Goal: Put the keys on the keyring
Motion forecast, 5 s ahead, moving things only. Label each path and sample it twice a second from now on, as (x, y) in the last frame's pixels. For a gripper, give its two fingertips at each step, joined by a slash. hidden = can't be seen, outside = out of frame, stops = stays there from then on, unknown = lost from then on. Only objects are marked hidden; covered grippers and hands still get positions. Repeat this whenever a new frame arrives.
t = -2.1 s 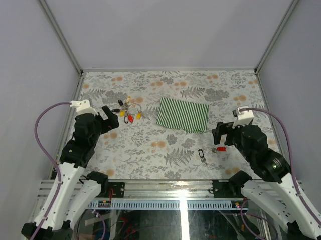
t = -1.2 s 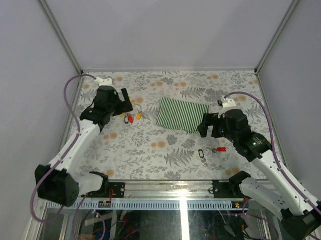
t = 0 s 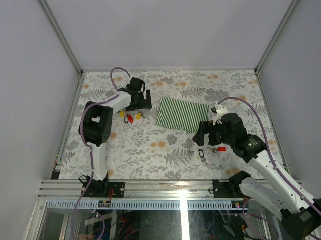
large keyring with tagged keys: (128, 110) (133, 121) (140, 133) (149, 144) (150, 149) (150, 149) (150, 149) (150, 149) (150, 149) (155, 149) (159, 149)
robot's left gripper: (133, 109)/(148, 107) (134, 122)/(149, 120) (141, 141)/(158, 141) (160, 156)/(177, 159) (156, 141)/(173, 142) (125, 128)/(142, 124) (113, 123)/(131, 120) stops
robot's right gripper: (193, 139)/(208, 136) (193, 139)/(207, 136) (195, 133)/(210, 130) (200, 130)/(216, 129) (202, 132)/(218, 132) (189, 140)/(197, 139) (159, 143)/(163, 140) (151, 142)/(155, 139) (153, 142)/(156, 140) (160, 138)/(161, 137) (166, 139)/(171, 136)

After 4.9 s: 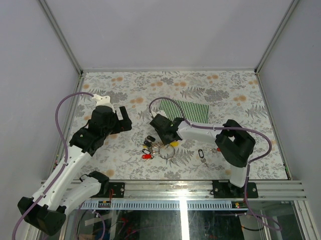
large keyring with tagged keys: (159, 149) (159, 149) (159, 149) (159, 149) (159, 149) (159, 149) (159, 147) (161, 141) (165, 131) (164, 124) (165, 122)
robot's left gripper: (113, 124)/(130, 121) (113, 124)/(130, 121) (113, 124)/(131, 121) (114, 124)/(131, 121) (114, 124)/(131, 121) (114, 124)/(131, 121) (111, 124)/(128, 120) (114, 113)/(131, 110) (129, 98)/(143, 100) (158, 107)/(169, 115) (163, 103)/(170, 107)
robot's right gripper: (166, 141)/(171, 138) (158, 137)/(162, 134) (159, 142)/(161, 140) (159, 143)/(162, 141) (159, 143)/(161, 141) (159, 142)/(160, 142) (161, 138)/(161, 138) (159, 128)/(159, 128) (161, 112)/(161, 112) (166, 101)/(166, 101) (167, 99)/(167, 99)

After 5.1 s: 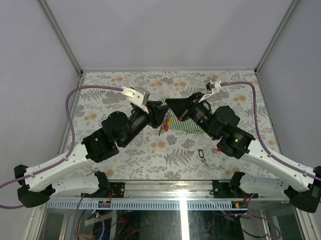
large keyring with tagged keys: (166, 122) (168, 125) (163, 125) (156, 126) (160, 130) (161, 131) stops
robot's left gripper: (163, 102)/(168, 105) (165, 102)/(170, 105) (166, 103)/(167, 103) (162, 110)/(162, 110) (167, 116)/(168, 116) (168, 117)/(169, 117) (169, 118)/(169, 119) (169, 118)/(169, 119) (167, 116)/(170, 121) (168, 116)/(169, 119) (168, 115)/(168, 116)
robot's right gripper: (167, 99)/(167, 99) (168, 100)/(168, 100) (168, 101)/(170, 100) (179, 104)/(184, 100) (170, 110)/(176, 105) (167, 115)/(170, 112) (168, 114)/(168, 114) (167, 115)/(168, 114) (167, 115)/(167, 115) stops

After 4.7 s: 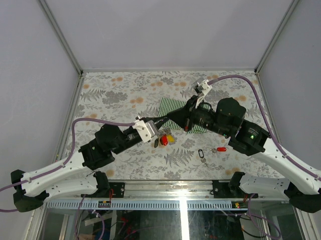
large keyring with tagged keys: (164, 135) (161, 132) (160, 132) (156, 133) (148, 130) (144, 129) (146, 129) (147, 130) (147, 130) (146, 130) (149, 132)
key with black tag: (202, 157) (202, 157) (202, 157) (202, 157) (202, 157) (202, 157) (202, 157) (202, 157) (203, 157) hidden (183, 139)
robot's left gripper: (168, 116)/(168, 117) (166, 114)/(166, 114) (161, 112)/(162, 113) (158, 113)/(158, 113) (149, 108)/(149, 109) (148, 110)/(149, 110) (147, 110)/(148, 110) (147, 109)/(147, 109) (147, 109)/(147, 109) (147, 110)/(147, 110) (150, 112)/(150, 112)
robot's right gripper: (167, 114)/(167, 114) (168, 112)/(173, 108) (188, 111)/(196, 108) (196, 117)/(203, 116) (196, 148)/(204, 147) (197, 156)/(204, 154) (198, 160)/(203, 158) (201, 160)/(204, 158) (203, 158)/(203, 158) (200, 151)/(200, 151) (186, 141)/(186, 141)

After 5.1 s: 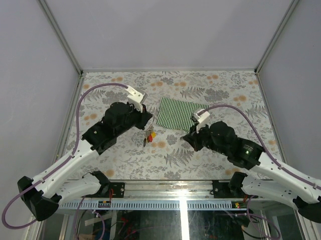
large keyring with tagged keys: (149, 133) (152, 135) (162, 126) (162, 126) (168, 131) stops
key with black tag: (183, 139) (177, 135) (179, 131) (180, 124) (178, 121) (177, 119) (175, 118) stops
robot's left gripper: (151, 113)/(151, 114) (155, 117)/(155, 118) (169, 109)/(169, 110) (172, 110)/(173, 110) (172, 112)/(172, 112) (172, 112)/(172, 113) (172, 113)/(172, 113) stops
robot's right gripper: (184, 137)/(184, 137) (179, 133)/(179, 133) (180, 128)/(180, 128) (180, 120)/(180, 120) (179, 118)/(179, 118) (178, 116)/(178, 116) (176, 114)/(176, 114) (175, 114)/(175, 114) (175, 114)/(175, 114) (176, 112)/(176, 112) (178, 110)/(178, 110)

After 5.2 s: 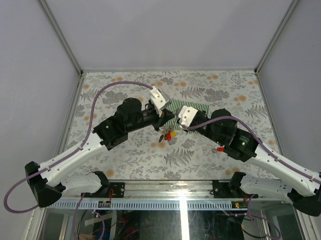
large keyring with tagged keys: (168, 131) (168, 132) (169, 135) (169, 137) (169, 137) (168, 137) (164, 140) (159, 149) (159, 148) (161, 144) (165, 140)
key with black tag: (176, 116) (176, 119) hidden hidden hidden (175, 123) (170, 127) (165, 133) (166, 134) (167, 135) (169, 137)
robot's left gripper: (174, 114)/(174, 115) (175, 116)/(176, 117) (175, 118)/(175, 119) (176, 120)/(177, 121) (177, 122)/(177, 122) (177, 121)/(177, 122) (168, 127)/(168, 127) (164, 133)/(165, 134) (165, 133)/(165, 134) (164, 130)/(165, 133) (157, 123)/(160, 129)
robot's right gripper: (178, 109)/(178, 109) (179, 111)/(179, 111) (178, 111)/(178, 111) (176, 111)/(178, 109) (181, 112)/(183, 108) (186, 129)/(191, 121) (177, 141)/(181, 131) (169, 148)/(170, 137) (166, 142)/(166, 142) (166, 142)/(166, 142) (170, 137)/(170, 137)

